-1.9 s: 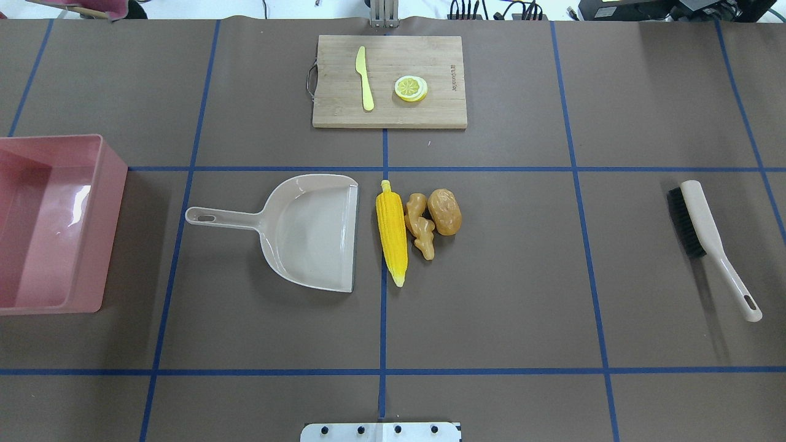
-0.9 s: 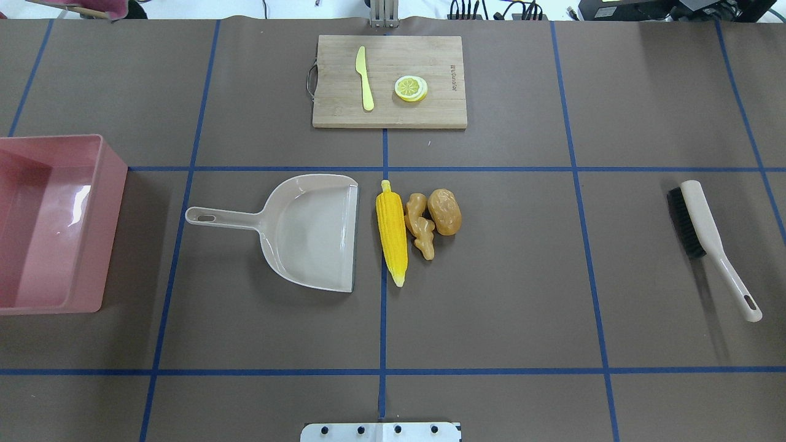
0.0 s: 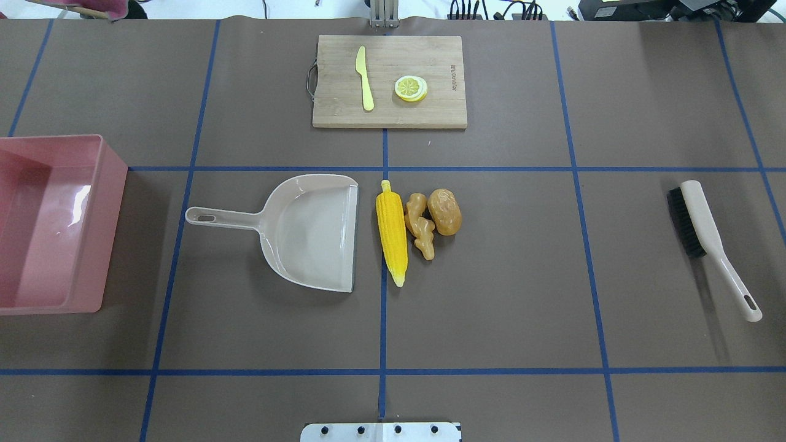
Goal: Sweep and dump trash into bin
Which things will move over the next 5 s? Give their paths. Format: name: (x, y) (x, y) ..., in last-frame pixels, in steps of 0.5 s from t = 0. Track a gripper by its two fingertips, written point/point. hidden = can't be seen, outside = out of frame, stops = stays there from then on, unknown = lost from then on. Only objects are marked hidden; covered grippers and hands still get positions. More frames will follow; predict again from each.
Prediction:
beige hand brush with black bristles: (709, 241) (709, 241) (709, 241) (709, 241) (709, 241) (709, 241) (709, 241) (710, 241) (711, 241) (687, 224) (651, 198)
robot's left gripper: outside outside (34, 159)/(71, 183) (62, 160)/(87, 197) (64, 164)/(69, 211) (57, 152)/(66, 201) (128, 170)/(130, 219) (164, 188)/(160, 237) (178, 189)/(174, 237) (189, 191)/(184, 240) (201, 192)/(197, 239)
robot's right gripper: outside outside outside (757, 235)/outside (741, 274)/outside (732, 285)/(780, 283) (714, 285)/(760, 283) (704, 291)/(748, 290) (712, 297)/(733, 296) (718, 281)/(731, 281) (697, 238)/(711, 238)

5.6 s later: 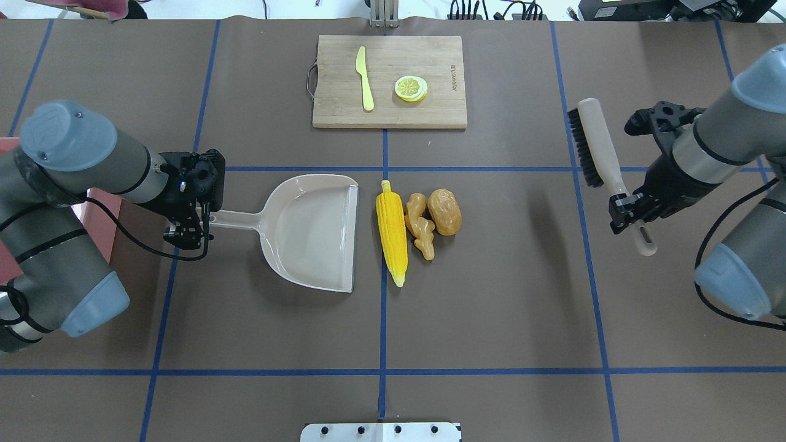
beige hand brush with black bristles: (607, 167) (565, 190) (530, 211) (494, 225) (459, 236) (427, 240) (394, 244) (364, 248) (350, 246) (344, 240) (361, 205)
yellow corn cob: (392, 233) (392, 233) (392, 233) (392, 233) (386, 236) (362, 247) (339, 258) (317, 259) stops
tan ginger root: (420, 226) (420, 226) (420, 226) (420, 226) (412, 227) (383, 233) (354, 238) (330, 239) (320, 236) stops
brown potato: (445, 212) (445, 212) (445, 212) (444, 212) (435, 213) (403, 215) (371, 216) (341, 208) (330, 202) stops
robot's left gripper: (213, 191)/(209, 236) (215, 196)/(212, 239) (219, 203)/(218, 245) (222, 203)/(219, 247) (221, 203)/(218, 248) (214, 207)/(211, 252) (211, 208)/(208, 253) (210, 209)/(207, 254) (207, 213)/(205, 254) (208, 218)/(207, 250) (210, 235)/(210, 236)
robot's right gripper: (613, 230)/(626, 228) (576, 247)/(590, 243) (553, 267)/(567, 262) (513, 273)/(526, 269) (474, 285)/(487, 281) (438, 288)/(451, 286) (402, 289)/(415, 287) (363, 302)/(377, 301) (339, 303)/(352, 303) (332, 298)/(346, 299) (327, 274)/(341, 276)

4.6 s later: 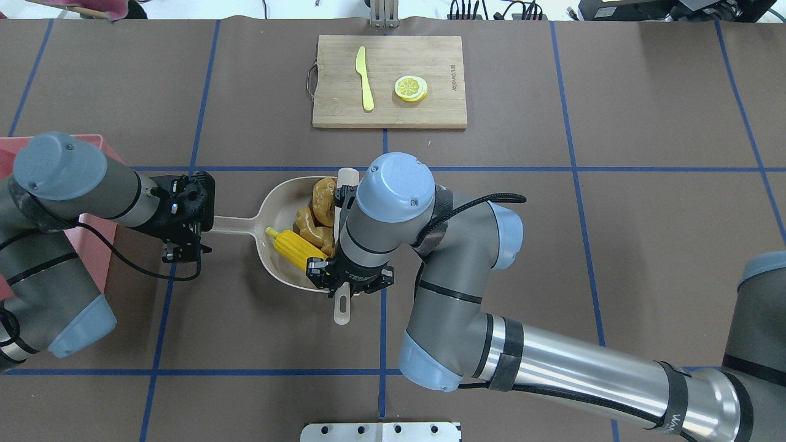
beige dustpan: (292, 232) (292, 232) (294, 228) (268, 213) (178, 195) (33, 196) (7, 206) hidden hidden hidden (4, 228)
beige hand brush with black bristles: (344, 238) (365, 196) (437, 157) (544, 144) (629, 171) (662, 213) (667, 226) (664, 226) (655, 227) stops
yellow corn cob: (313, 259) (314, 259) (317, 255) (294, 242) (203, 223) (51, 221) (12, 236) hidden (5, 237) (68, 201) (69, 199)
tan ginger root: (317, 233) (320, 233) (325, 229) (302, 214) (211, 192) (58, 189) (12, 209) hidden hidden (31, 220) (35, 220)
brown potato: (325, 201) (326, 201) (329, 195) (303, 176) (207, 152) (48, 151) (1, 174) hidden (0, 184) (89, 177) (93, 179)
robot's left gripper: (209, 221)/(208, 248) (210, 235)/(210, 236) (213, 233)/(213, 233) (201, 228)/(201, 229) (88, 219)/(88, 219) outside outside outside outside outside outside
robot's right gripper: (330, 294)/(345, 296) (331, 263)/(346, 266) (413, 211)/(428, 215) (527, 201)/(542, 204) (629, 236)/(644, 236) (666, 274)/(680, 274) (675, 283)/(689, 283) (673, 282)/(686, 282) (662, 283)/(675, 283) (652, 283)/(680, 282) (648, 262)/(694, 261)

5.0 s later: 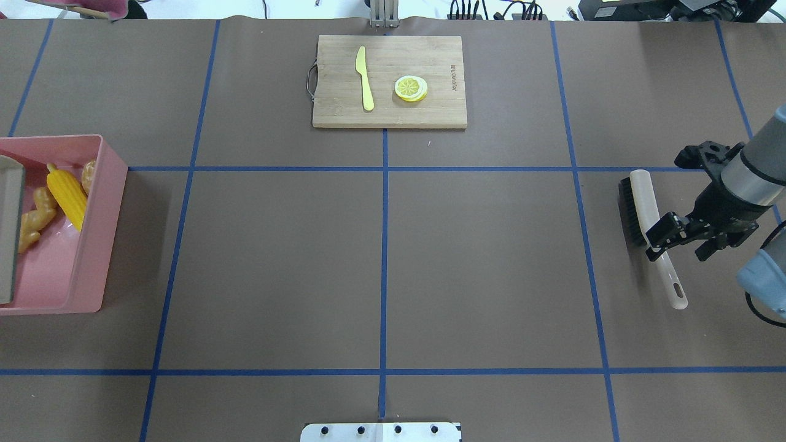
beige dustpan: (4, 228) (56, 222) (175, 238) (248, 244) (272, 239) stops
robot's left gripper: outside outside (87, 203)/(86, 203) (172, 213)/(172, 214) (205, 190)/(195, 221) (190, 178)/(180, 226) (71, 162)/(97, 200) outside outside outside outside
robot's right gripper: (649, 259)/(695, 258) (711, 188)/(759, 193) outside outside outside outside stops

